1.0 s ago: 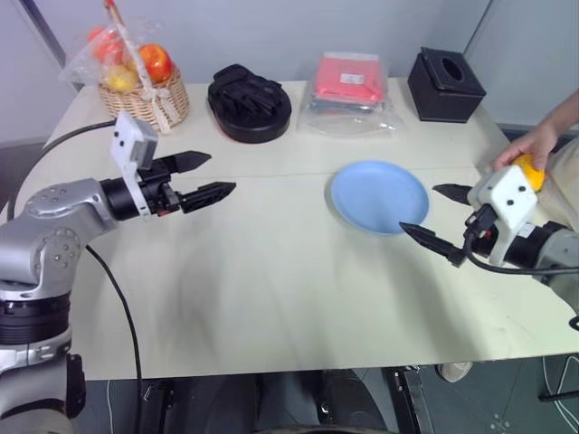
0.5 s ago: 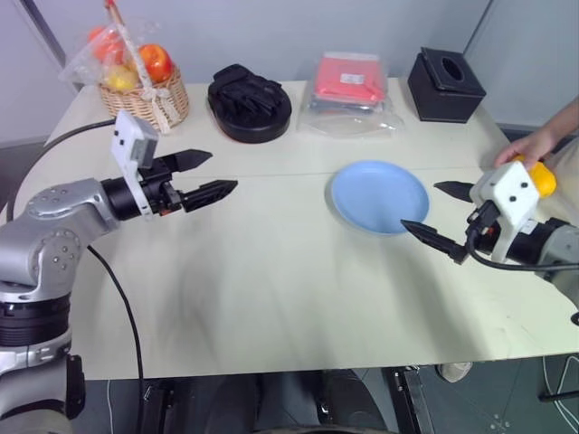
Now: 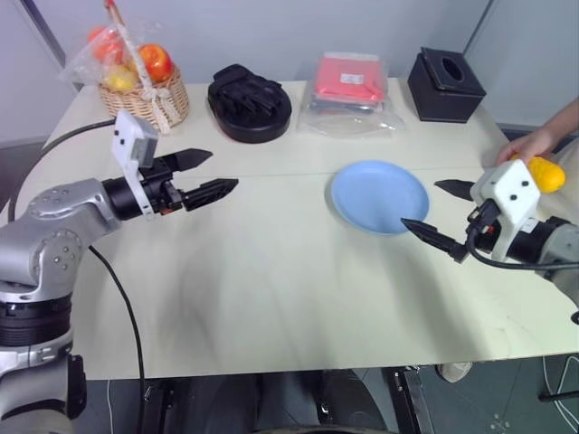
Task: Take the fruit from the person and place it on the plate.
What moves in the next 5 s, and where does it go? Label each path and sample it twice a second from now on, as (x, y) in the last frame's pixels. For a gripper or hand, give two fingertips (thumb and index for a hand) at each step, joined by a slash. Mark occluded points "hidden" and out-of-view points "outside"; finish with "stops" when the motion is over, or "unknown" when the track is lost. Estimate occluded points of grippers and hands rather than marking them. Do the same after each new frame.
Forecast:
yellow mango: (537, 173) (483, 130) (328, 22) (262, 30) (255, 43) (258, 43) (318, 137) (369, 171) (381, 200) (375, 193) (362, 186)
left gripper: (214, 154)/(239, 181) (216, 152)/(242, 179) (219, 147)/(245, 173) (241, 72)/(267, 70) (251, 43)/(270, 32) (258, 42)/(275, 32) (312, 138)/(330, 149) (356, 168)/(370, 189) (369, 194)/(379, 217) (365, 187)/(376, 210) (362, 141)/(381, 171)
right gripper: (434, 184)/(401, 219) (435, 183)/(401, 218) (438, 180)/(403, 215) (435, 168)/(398, 204) (432, 170)/(396, 205) (437, 173)/(399, 206) (435, 173)/(396, 205) (438, 189)/(395, 217) (460, 197)/(411, 222) (467, 199)/(416, 223) (468, 197)/(416, 223)
person's hand: (519, 166)/(497, 166) (527, 168)/(504, 163) outside (233, 10)/(280, 13) (226, 18)/(275, 19) (228, 19)/(278, 18) (455, 115)/(452, 128) outside outside (535, 164)/(546, 175) (529, 164)/(536, 175)

